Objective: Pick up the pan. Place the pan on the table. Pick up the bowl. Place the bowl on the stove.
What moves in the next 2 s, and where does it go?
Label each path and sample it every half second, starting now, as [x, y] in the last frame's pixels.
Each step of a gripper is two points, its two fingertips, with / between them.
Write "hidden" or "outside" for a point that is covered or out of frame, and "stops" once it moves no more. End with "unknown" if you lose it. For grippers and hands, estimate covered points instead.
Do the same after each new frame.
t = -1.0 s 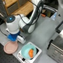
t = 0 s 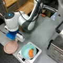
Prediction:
gripper: [14, 36]/[20, 41] [14, 33]/[20, 38] [15, 31]/[21, 35] [17, 28]/[24, 32] [22, 22]/[29, 27]

